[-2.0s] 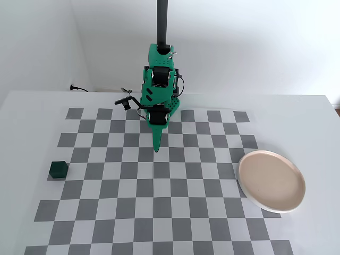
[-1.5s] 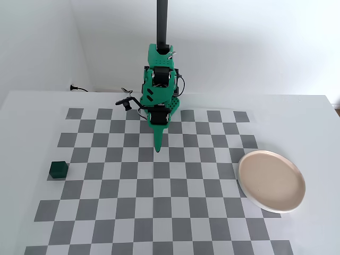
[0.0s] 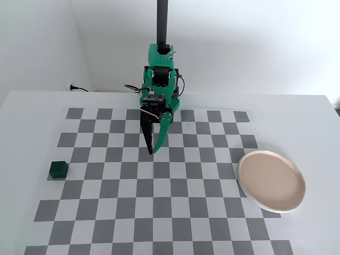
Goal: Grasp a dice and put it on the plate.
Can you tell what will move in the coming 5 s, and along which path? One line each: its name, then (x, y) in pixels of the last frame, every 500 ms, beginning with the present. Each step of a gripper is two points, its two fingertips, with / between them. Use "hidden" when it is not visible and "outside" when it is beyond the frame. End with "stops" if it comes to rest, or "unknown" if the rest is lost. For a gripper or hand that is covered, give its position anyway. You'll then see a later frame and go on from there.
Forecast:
gripper: (151, 155)/(151, 155) (153, 157)/(165, 157) (159, 158)/(173, 158) (140, 173)/(156, 175) (78, 177)/(93, 184) (32, 165)/(39, 175) (37, 162)/(43, 171) (42, 166)/(52, 178) (50, 168)/(60, 181) (57, 170)/(68, 182) (54, 172)/(63, 183)

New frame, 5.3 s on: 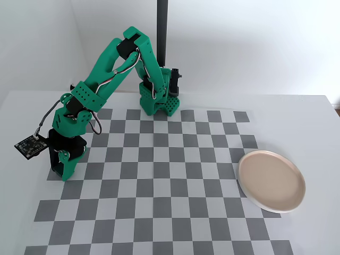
dark green cube: (60, 169) (74, 174) (88, 178) (140, 164) (200, 141) (236, 137) (263, 146) (282, 162) (286, 172) (283, 176) (284, 187)
gripper: (54, 173)/(62, 181) (57, 174)/(63, 181) (63, 186)/(72, 193) (133, 179)/(146, 181) (202, 149)/(214, 145) (237, 146)/(246, 140) (265, 157)/(273, 150) (282, 175)/(290, 169) (286, 183)/(294, 176) (283, 185)/(292, 177) (281, 187)/(292, 179)

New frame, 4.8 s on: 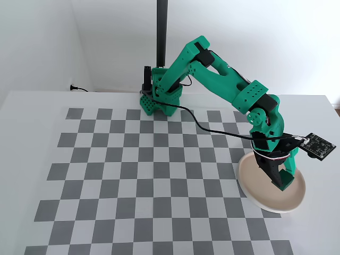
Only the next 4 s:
dark green cube: (283, 180) (285, 198) stops
gripper: (282, 186)/(291, 178) (281, 187)/(291, 178) (280, 153)/(283, 150) (248, 116)/(248, 116) (200, 112)/(200, 112) (178, 119)/(178, 119) (163, 131)/(163, 131) (155, 137)/(155, 137) (156, 144)/(156, 144)

